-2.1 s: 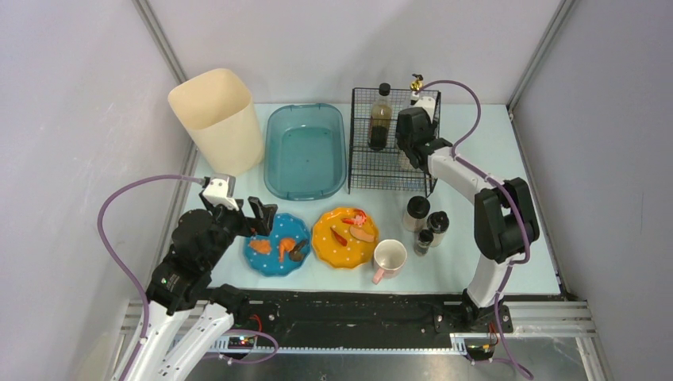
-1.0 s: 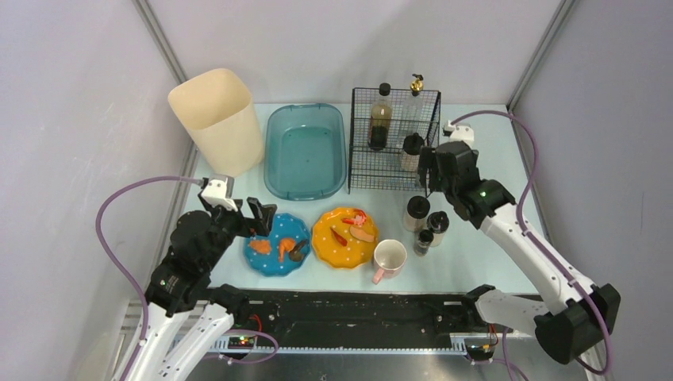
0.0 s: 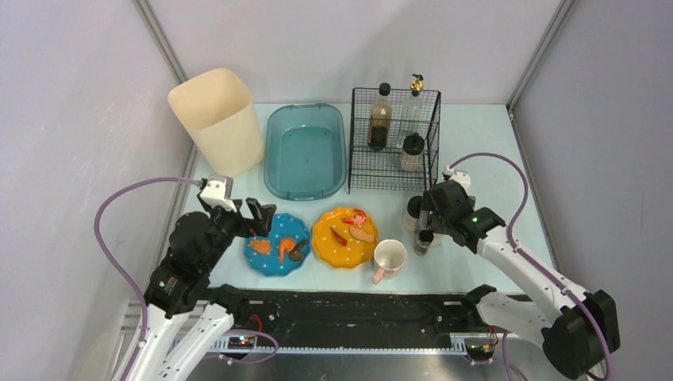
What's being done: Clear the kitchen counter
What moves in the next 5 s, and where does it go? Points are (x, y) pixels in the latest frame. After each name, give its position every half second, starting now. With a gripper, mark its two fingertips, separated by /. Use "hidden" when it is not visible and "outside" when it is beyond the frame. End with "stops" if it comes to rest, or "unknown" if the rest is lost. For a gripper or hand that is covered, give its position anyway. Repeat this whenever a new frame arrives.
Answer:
spice jar with black spout lid: (436, 228) (436, 228) (442, 216) (440, 176) (413, 134) (386, 123) (379, 132) (377, 144) stops
robot's right gripper: (425, 221)/(452, 224) (428, 222)/(448, 225) (437, 221)/(458, 224) (447, 171)/(470, 174) (410, 124)/(433, 127) (381, 112)/(401, 113) (371, 127)/(390, 127) (369, 139)/(388, 138) (369, 141)/(387, 142) (369, 126)/(394, 127) (397, 143)/(427, 145)

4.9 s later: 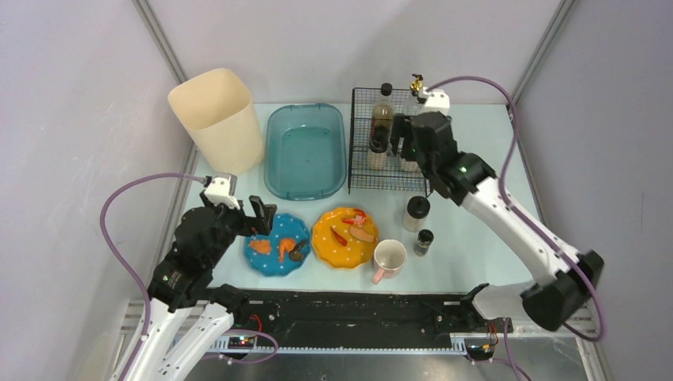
black-lidded spice jar: (415, 214) (415, 214) (415, 214) (415, 214) (413, 202) (403, 172) (385, 150) (375, 158) (371, 168) stops
robot's right gripper: (392, 138)/(422, 139) (410, 185)/(440, 185) (402, 202)/(432, 202) (402, 208)/(430, 208) (405, 207)/(427, 208) (400, 167)/(423, 168) (376, 147)/(399, 146) (365, 152)/(387, 150) (365, 165)/(385, 162) (363, 165)/(388, 162) (379, 164)/(410, 162)

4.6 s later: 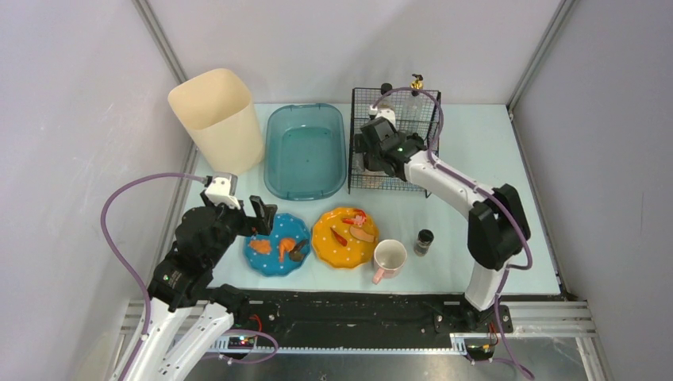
small pepper shaker: (423, 242) (423, 242) (423, 242) (423, 242) (422, 241) (420, 208) (416, 169) (407, 161) (404, 166) stops
robot's right gripper: (365, 163)/(393, 160) (386, 174)/(418, 172) (406, 210)/(437, 210) (408, 227)/(435, 228) (416, 232)/(429, 233) (416, 211)/(429, 212) (413, 157)/(426, 159) (402, 152)/(415, 153) (400, 160)/(412, 161) (396, 159)/(416, 162) (405, 144)/(430, 149)

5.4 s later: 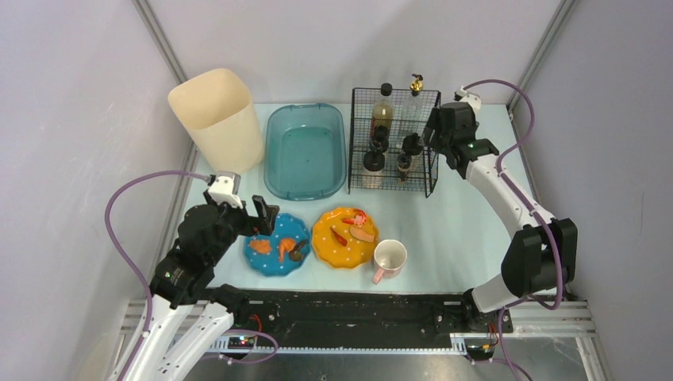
black wire rack: (394, 140) (394, 140) (394, 140) (395, 140) (400, 138) (435, 131) (460, 130) (467, 130) stops
spice jar with black spout lid: (377, 149) (377, 149) (377, 149) (378, 149) (384, 147) (419, 137) (443, 134) (450, 134) (450, 134) hidden (450, 134)
black-lidded spice jar: (372, 169) (372, 169) (372, 169) (373, 169) (377, 165) (407, 151) (428, 145) (434, 145) stops
small pepper shaker: (404, 167) (404, 167) (404, 167) (404, 167) (408, 165) (437, 158) (456, 156) (462, 157) (463, 157) hidden (463, 157)
black-lidded jar of beige grains: (411, 153) (411, 153) (411, 153) (412, 152) (417, 151) (450, 147) (473, 147) (479, 148) (480, 148) hidden (480, 148)
black-capped sauce bottle: (381, 118) (381, 118) (381, 118) (381, 117) (388, 115) (432, 105) (460, 102) (467, 103) (468, 103) hidden (468, 103)
clear bottle with gold pourer: (411, 114) (411, 114) (411, 114) (412, 113) (417, 111) (460, 108) (488, 108) (496, 109) stops
robot's right gripper: (427, 137)/(450, 145) (434, 139)/(451, 145) (435, 136)/(441, 139) (436, 135)/(438, 136) (440, 135)/(442, 136) (481, 137)/(483, 138) (509, 142)/(511, 144) (509, 142)/(525, 156) (520, 127)/(546, 148) (431, 101)/(468, 108) (355, 129)/(380, 124)

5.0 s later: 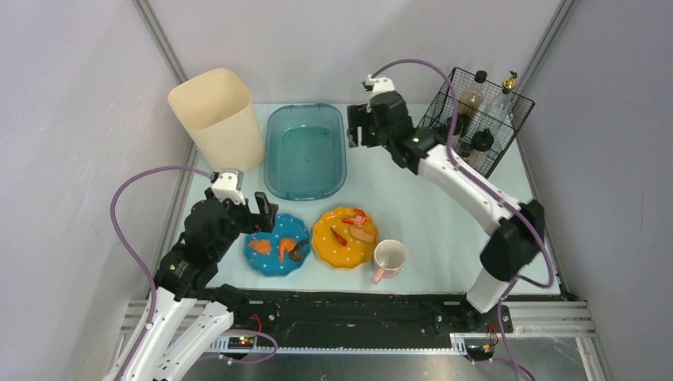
teal plastic tub: (305, 152) (305, 152) (305, 152) (318, 151) (347, 151) stops
robot's left gripper: (244, 202)/(275, 205) (244, 203)/(276, 206) (244, 203)/(276, 206) (244, 204)/(276, 207) (244, 204)/(276, 207) (238, 201)/(270, 201) (217, 151)/(250, 139) (187, 147)/(210, 123) (182, 149)/(198, 121) (189, 148)/(200, 127) (194, 141)/(195, 139)
robot's right gripper: (350, 133)/(375, 128) (336, 159)/(359, 157) (340, 166)/(354, 166) (355, 165)/(358, 165) (385, 167)/(388, 168) (377, 154)/(406, 157) (375, 175)/(406, 171) (367, 208)/(396, 196) (365, 228)/(391, 212) (367, 233)/(392, 217) (372, 232)/(397, 218)

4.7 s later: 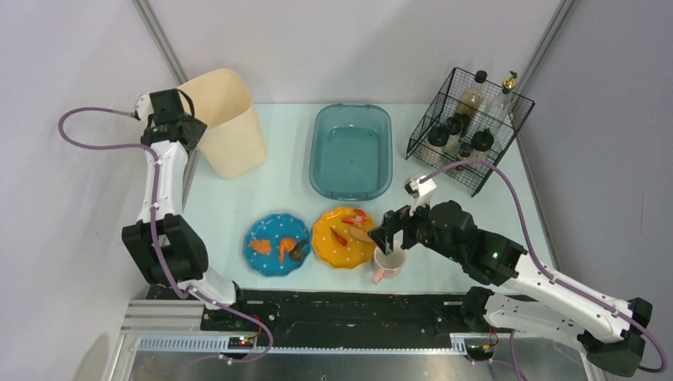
cream waste bin: (222, 123) (236, 132) (251, 144) (260, 157) stops
robot's left gripper: (191, 142)/(198, 130) (199, 150)/(199, 150) (201, 160)/(201, 160) (215, 168)/(217, 167) (201, 168)/(227, 152) (197, 188)/(227, 170) (227, 230)/(254, 214) (249, 252)/(272, 233) (258, 260)/(280, 240) (255, 234)/(280, 217) (257, 233)/(283, 221)
robot's right gripper: (369, 232)/(394, 217) (376, 236)/(401, 222) (379, 249)/(404, 235) (378, 251)/(403, 236) (376, 250)/(402, 235) (387, 231)/(416, 219) (369, 240)/(396, 226) (354, 249)/(377, 233) (347, 252)/(369, 237) (333, 250)/(354, 241) (360, 226)/(383, 222)

